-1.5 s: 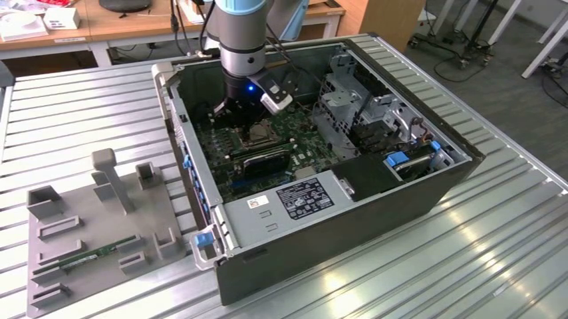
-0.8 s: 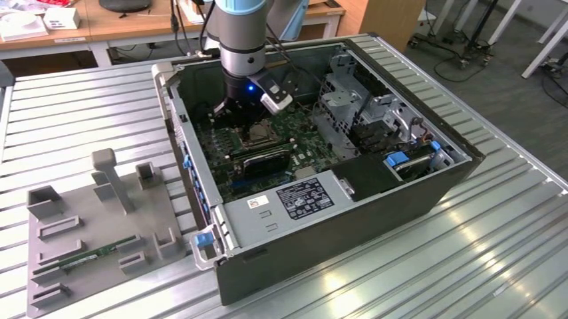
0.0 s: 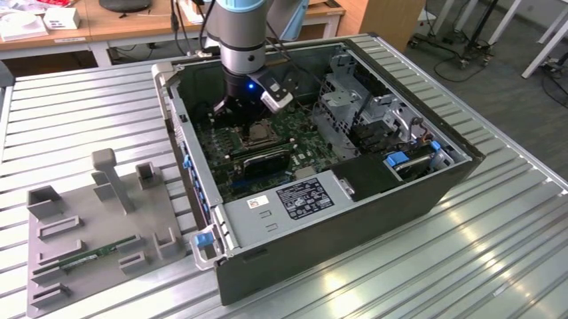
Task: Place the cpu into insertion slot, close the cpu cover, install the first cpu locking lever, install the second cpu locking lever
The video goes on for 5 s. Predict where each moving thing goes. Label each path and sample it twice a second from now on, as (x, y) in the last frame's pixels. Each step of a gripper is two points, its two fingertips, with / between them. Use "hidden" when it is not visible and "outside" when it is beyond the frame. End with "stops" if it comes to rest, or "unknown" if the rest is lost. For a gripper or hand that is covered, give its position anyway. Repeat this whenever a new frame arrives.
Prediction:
gripper: (247, 138)/(246, 138) (247, 136)/(246, 136) (247, 134)/(246, 134) (247, 131)/(246, 131) (247, 129)/(246, 129) (247, 129)/(246, 129) (248, 129)/(248, 129) (251, 128)/(251, 128) (255, 127)/(255, 127) stops

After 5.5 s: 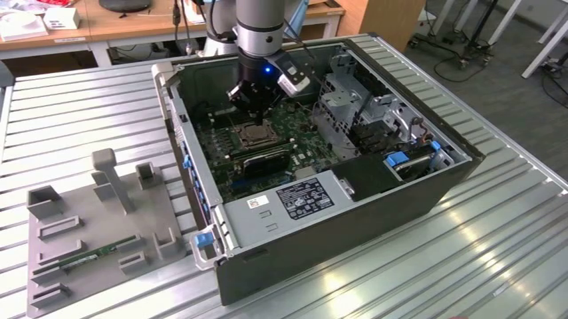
gripper: (259, 126)/(259, 126) (259, 126)/(259, 126) (258, 126)/(258, 126) (254, 127)/(254, 127) (248, 129)/(248, 129) (242, 131)/(242, 131) (237, 132)/(236, 132) (234, 133)/(233, 133) (233, 132)/(233, 133) (233, 129)/(233, 129) (233, 126)/(233, 126)

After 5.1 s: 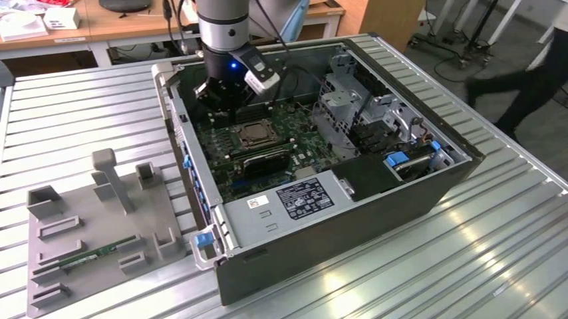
gripper: (233, 125)/(233, 125) (233, 124)/(233, 125) (230, 125)/(230, 125) (228, 126)/(228, 126) (225, 125)/(225, 125) (223, 123)/(222, 123) (221, 121)/(221, 121) (221, 120)/(221, 120) (220, 119)/(220, 119) stops

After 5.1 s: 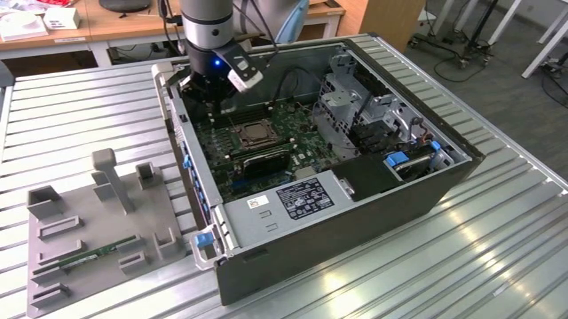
thin metal cpu locking lever: (231, 120) (231, 119) (231, 119) (233, 116) (239, 115) (247, 115) stops
gripper: (218, 115)/(218, 115) (219, 115)/(218, 115) (222, 114)/(221, 114) (225, 113)/(225, 113) (230, 112)/(230, 112) (236, 110)/(235, 110) (240, 109)/(239, 109) (240, 109)/(240, 109) (243, 110)/(243, 110) (245, 112)/(245, 112) (246, 114)/(245, 114)

